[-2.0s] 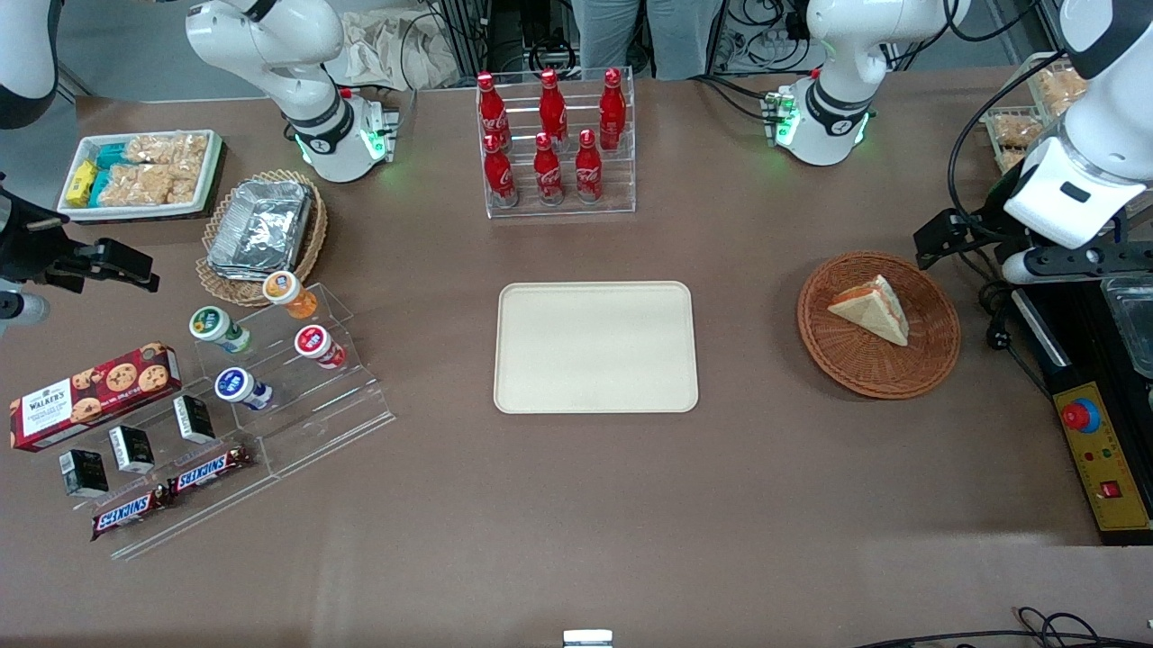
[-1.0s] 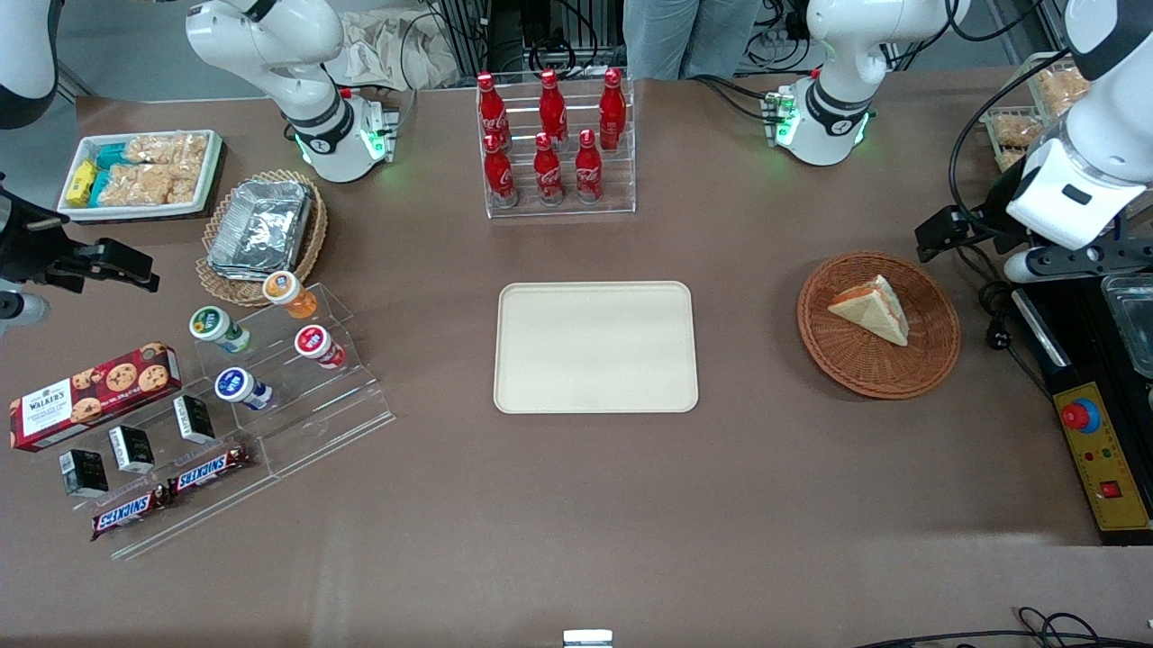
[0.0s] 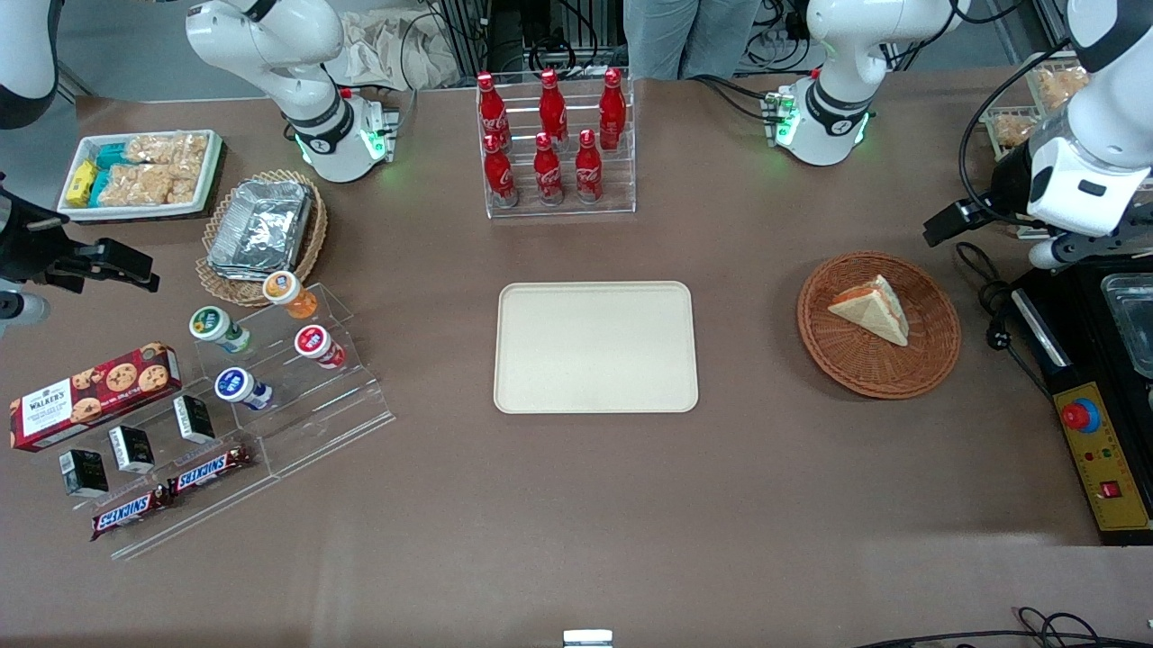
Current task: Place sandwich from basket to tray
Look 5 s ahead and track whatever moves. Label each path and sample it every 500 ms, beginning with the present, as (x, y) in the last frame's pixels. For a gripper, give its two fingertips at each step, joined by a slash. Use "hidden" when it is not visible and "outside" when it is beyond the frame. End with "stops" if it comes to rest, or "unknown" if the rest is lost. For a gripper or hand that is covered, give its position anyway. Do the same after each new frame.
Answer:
gripper: (930, 241)/(989, 218) (919, 243)/(970, 215) (909, 246)/(956, 215) (903, 250)/(948, 219) (911, 256)/(952, 224) (897, 265)/(935, 233) (891, 272)/(927, 241) (889, 282)/(922, 251) (882, 294)/(912, 262) (873, 303)/(902, 271) (866, 306)/(894, 275)

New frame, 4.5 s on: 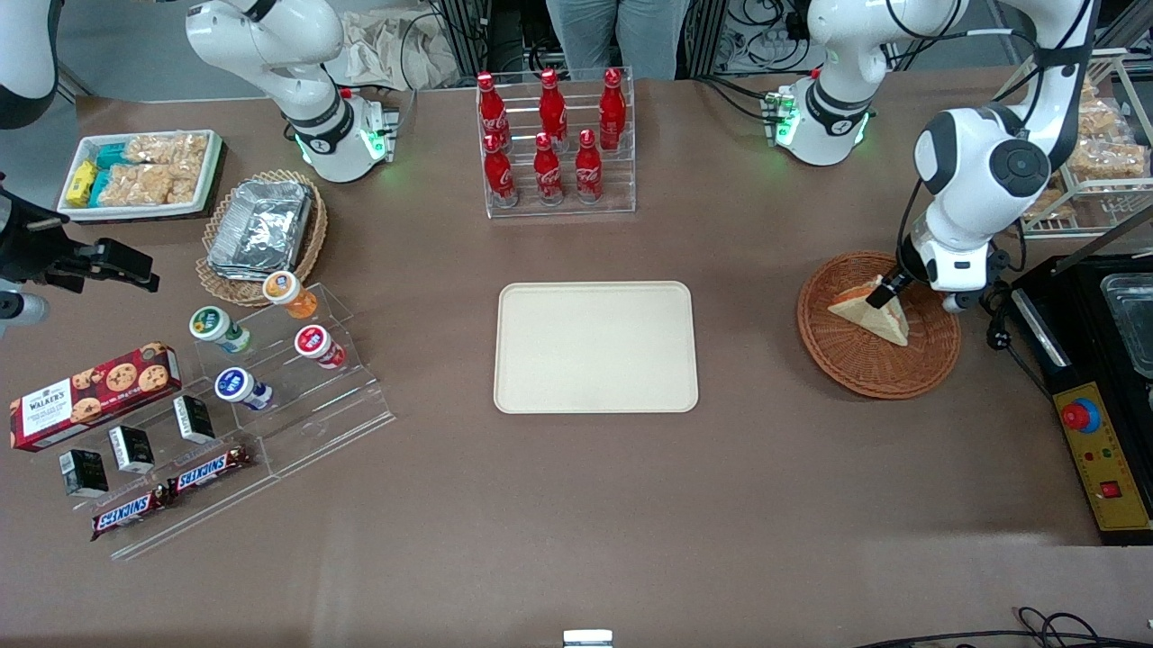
triangular sandwich: (872, 310) (872, 310) (872, 310) (872, 310) (873, 311) (874, 311) (894, 293) (861, 290) (792, 287) (737, 296) (711, 309)
gripper: (873, 303)/(901, 271) (866, 306)/(894, 275) (862, 311)/(889, 280) (857, 313)/(884, 282) (862, 309)/(876, 293) (865, 307)/(874, 296) (888, 283)/(896, 276) (849, 272)/(859, 267) (783, 265)/(794, 262) (727, 270)/(739, 269) (688, 283)/(700, 283)

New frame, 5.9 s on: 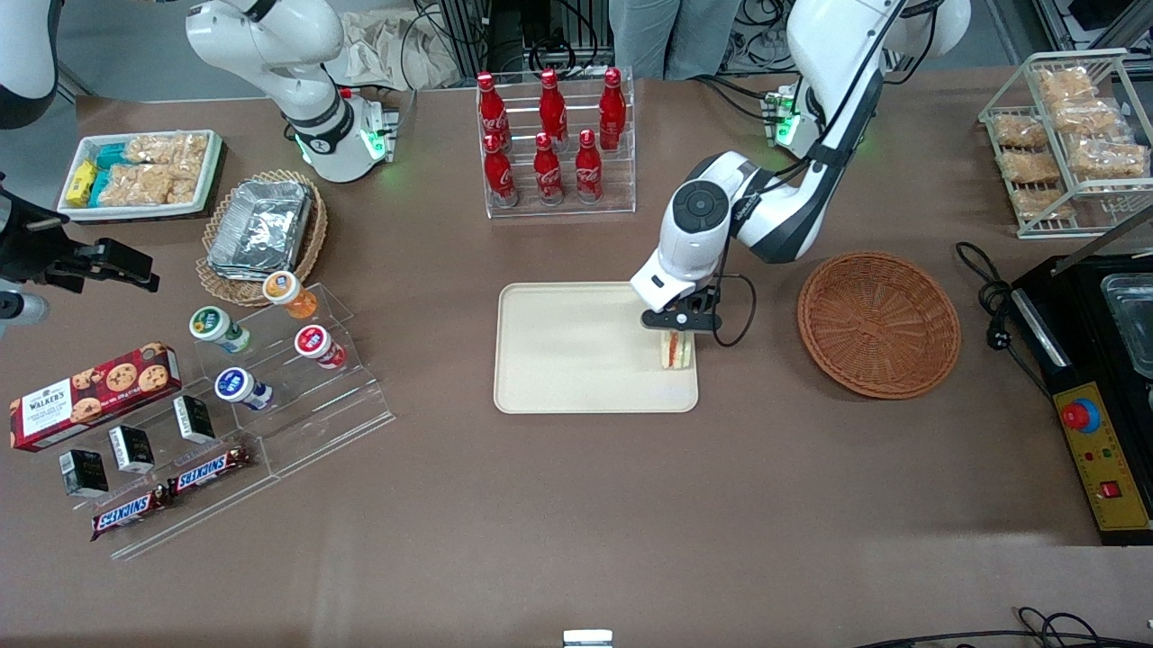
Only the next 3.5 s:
gripper: (670, 311)/(680, 311) (669, 315)/(680, 315) (657, 314)/(685, 317) (646, 316)/(692, 321) (670, 320)/(722, 322) (725, 310)/(783, 310) (809, 308)/(872, 309) (891, 279)/(957, 276)

